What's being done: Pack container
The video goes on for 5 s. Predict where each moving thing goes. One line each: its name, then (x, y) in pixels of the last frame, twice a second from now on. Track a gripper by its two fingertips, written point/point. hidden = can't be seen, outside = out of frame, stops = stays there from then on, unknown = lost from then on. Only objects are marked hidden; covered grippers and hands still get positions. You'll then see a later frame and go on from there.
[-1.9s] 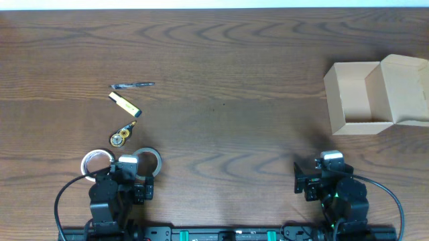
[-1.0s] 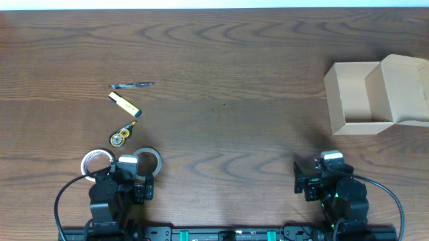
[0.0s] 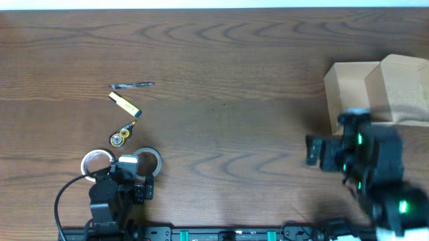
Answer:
open cardboard box: (380, 95) (380, 95) (380, 95) (380, 95) (378, 95) (369, 97) (252, 60) (225, 90) (224, 98) (223, 100) (223, 96)
robot's right gripper: (308, 134)/(348, 135) (325, 87)/(363, 98) (343, 84)/(380, 96) (330, 102)/(356, 108) (339, 105)/(339, 105) (315, 104)/(315, 104) (235, 107)/(235, 107) (226, 131)/(226, 131) (231, 144)/(231, 144) (234, 143)/(234, 143) (236, 136)/(236, 136)

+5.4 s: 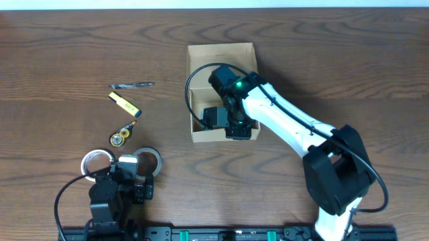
robot's left gripper: (115, 165)/(148, 168) (115, 165)/(148, 168) (116, 165)/(148, 168) (115, 165)/(148, 168) (116, 165)/(148, 168) (115, 165)/(148, 168) (115, 165)/(148, 168) (115, 165)/(148, 168) (115, 158)/(149, 162) (67, 160)/(96, 133) (54, 170)/(73, 136)
robot's right gripper: (234, 132)/(234, 132) (237, 148)/(238, 119) (232, 133)/(236, 97) (260, 137)/(287, 101) (293, 166)/(330, 148) (313, 157)/(354, 155) (308, 163)/(347, 156) (300, 166)/(337, 156) stops

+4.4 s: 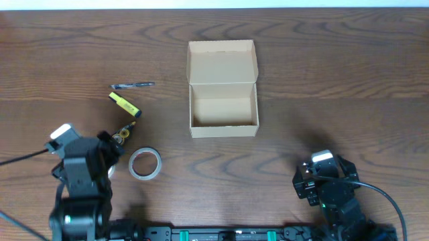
white tape roll: (98, 165) (98, 165) (98, 165) (98, 165) (98, 165) (97, 157) (92, 127) (134, 101) (200, 77) (220, 87) (215, 100)
robot's left gripper: (70, 156)/(102, 133) (53, 168)/(72, 133) (81, 195)/(89, 162) (94, 197)/(94, 166) (96, 184)/(95, 167) (99, 179)/(98, 171) (96, 165)/(96, 164) (118, 66)/(119, 65) (201, 66)/(202, 66) (209, 98)/(209, 98) (203, 109)/(203, 109)

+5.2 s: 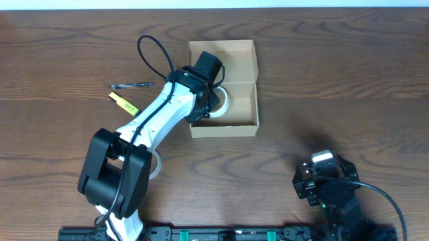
white tape roll: (214, 102) (210, 107) stops
clear tape roll: (145, 164) (145, 164) (145, 164) (145, 164) (145, 164) (148, 163) (156, 112) (206, 73) (227, 95) (229, 115) (229, 116)
robot's left gripper: (202, 110)/(203, 109) (200, 105)/(209, 99) (151, 82)/(168, 66) (136, 173)/(141, 154) (147, 186)/(149, 169) (149, 180)/(150, 178) (147, 133)/(147, 132) (196, 83)/(197, 83) (214, 104)/(214, 104) (209, 116)/(217, 110) (187, 101)/(204, 86)

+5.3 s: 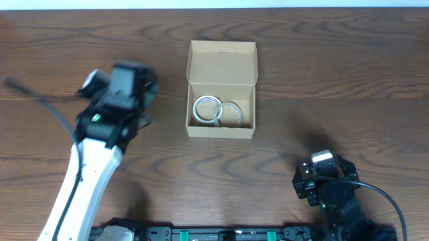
robot's left gripper: (118, 116)/(136, 86) (102, 163)/(100, 131) (108, 153)/(97, 125) (116, 134)/(103, 107) (129, 142)/(115, 116) (127, 147)/(112, 122) (127, 152)/(113, 129) (125, 152)/(112, 133) (126, 152)/(114, 135) (123, 148)/(116, 139) (122, 146)/(115, 136)

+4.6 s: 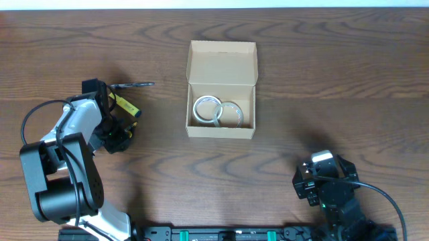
yellow and black correction tape dispenser: (123, 135) (119, 127) (116, 116) (127, 87) (170, 91) (212, 94) (219, 108) (223, 115) (224, 116) stops
robot's left gripper: (123, 148)/(116, 139) (122, 144)/(115, 134) (113, 127)/(107, 116) (118, 91)/(115, 77) (160, 78)/(162, 63) (200, 99)/(206, 85) (208, 115)/(215, 103) (208, 118)/(217, 103) (207, 92)/(218, 72) (100, 102)/(107, 73) (109, 115)/(122, 91)

